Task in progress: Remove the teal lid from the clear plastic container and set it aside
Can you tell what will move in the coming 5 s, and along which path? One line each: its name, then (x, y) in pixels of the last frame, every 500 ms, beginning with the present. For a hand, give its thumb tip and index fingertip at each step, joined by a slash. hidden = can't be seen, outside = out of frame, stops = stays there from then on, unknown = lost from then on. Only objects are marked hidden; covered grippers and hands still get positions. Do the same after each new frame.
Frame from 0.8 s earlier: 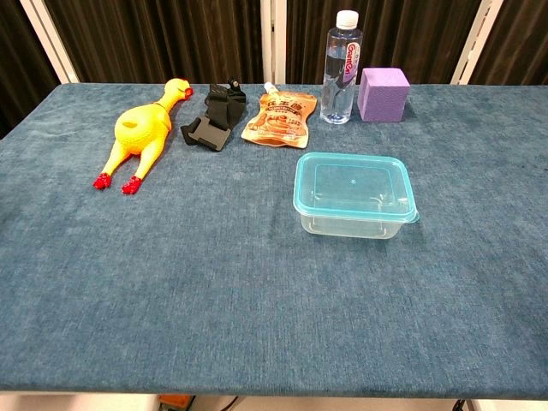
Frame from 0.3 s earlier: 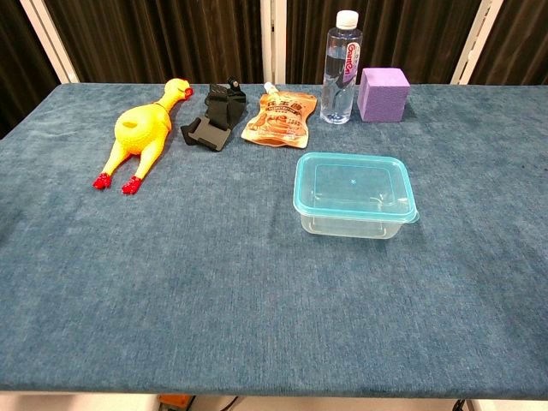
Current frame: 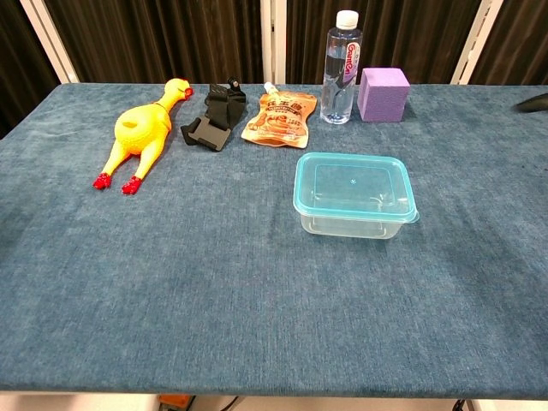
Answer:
teal plastic lid: (355, 186) (331, 185) (305, 184) (300, 183) (300, 183) (303, 182) (309, 184) (311, 184) (309, 183) (310, 176) (310, 171)
clear plastic container: (354, 197) (330, 196) (304, 195) (299, 194) (299, 194) (302, 193) (309, 195) stops
left robot hand: outside outside (74, 205)/(140, 103) (188, 216)/(258, 121) (249, 223)/(305, 142) (271, 220)/(313, 149) (282, 223)/(320, 151) (283, 223)/(322, 152) (281, 223)/(321, 152) stops
right robot hand: (546, 197)/(515, 108) (414, 203)/(363, 110) (398, 185)/(352, 81) outside outside (471, 193)/(426, 63) (395, 211)/(351, 100) (355, 228)/(307, 126) (351, 222)/(304, 117) (350, 198)/(307, 114) (349, 180)/(326, 150)

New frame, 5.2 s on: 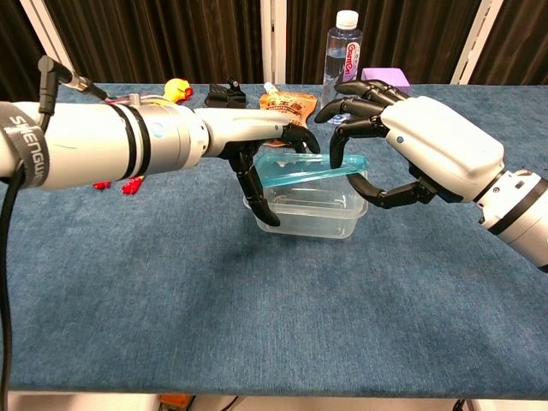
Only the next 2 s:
teal plastic lid: (309, 170) (315, 157) (376, 120) (460, 87) (458, 170)
clear plastic container: (307, 197) (302, 199) (289, 202) stops
left robot hand: (277, 224)/(319, 152) (254, 210)/(297, 133) (203, 179)/(242, 99) (117, 145)/(148, 57) (41, 154)/(62, 58)
right robot hand: (348, 175)/(335, 166) (360, 161)/(349, 152) (419, 103)/(413, 93) (503, 68)/(500, 43) (503, 126)/(505, 3)

